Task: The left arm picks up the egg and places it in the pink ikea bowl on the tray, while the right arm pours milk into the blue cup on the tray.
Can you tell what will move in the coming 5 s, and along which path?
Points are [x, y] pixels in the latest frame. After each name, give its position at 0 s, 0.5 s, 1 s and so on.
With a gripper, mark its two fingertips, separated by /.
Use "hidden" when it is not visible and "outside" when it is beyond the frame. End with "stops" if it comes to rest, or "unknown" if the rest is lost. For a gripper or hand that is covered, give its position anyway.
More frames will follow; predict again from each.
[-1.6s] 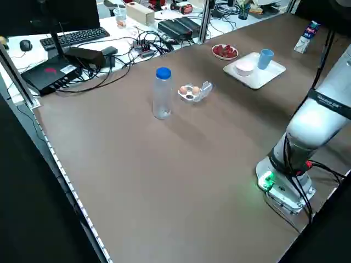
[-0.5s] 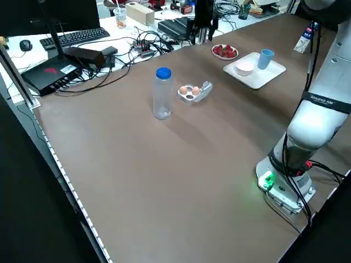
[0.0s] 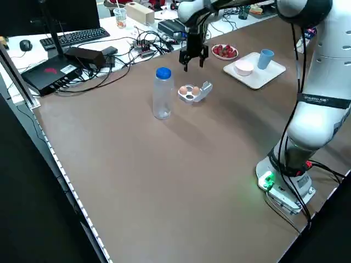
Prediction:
brown egg: [183, 90] [183, 90] [183, 90] [184, 90] [184, 90] [185, 90] [185, 90] [187, 78] [192, 68] [212, 62] [233, 57]
left gripper: [185, 71]/[201, 66] [182, 80]/[197, 76] [179, 90]/[194, 85] [179, 91]/[192, 87] [180, 92]/[190, 89] [181, 92]/[189, 89] [181, 92]/[189, 89] [183, 80]/[191, 78] [188, 69]/[196, 67] [209, 64]/[216, 61] [230, 59]/[236, 55]

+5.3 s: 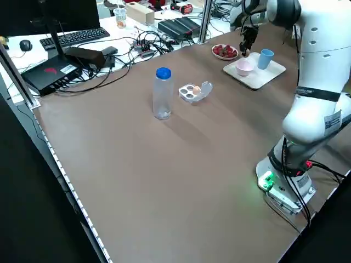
brown egg: [246, 53] [244, 56] [243, 62] [243, 65] stops
blue and white milk carton: hidden hidden hidden hidden hidden [292, 32] [296, 21] [299, 17] [303, 25] [303, 29] [302, 33]
left gripper: [243, 55]/[249, 51] [240, 58]/[247, 55] [240, 61]/[246, 57] [237, 59]/[244, 54] [227, 47]/[236, 43] [219, 35]/[230, 32] [217, 24]/[231, 21] [214, 16]/[230, 14] [209, 16]/[226, 15] stops
right gripper: outside outside outside outside outside [290, 26]/[293, 37] [292, 18]/[299, 25] [294, 14]/[304, 19] [298, 21]/[309, 26] [298, 26]/[308, 31] [298, 30]/[308, 35]

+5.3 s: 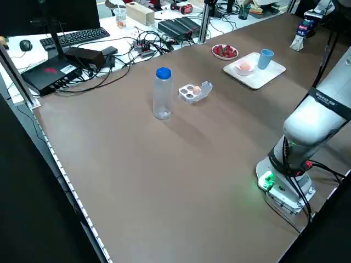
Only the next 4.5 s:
right gripper: [298, 33]/[308, 38] [296, 36]/[308, 41] [295, 37]/[309, 41] [296, 34]/[309, 39] [298, 32]/[311, 36] [300, 28]/[314, 32] [303, 17]/[318, 22] [304, 10]/[320, 15] outside outside

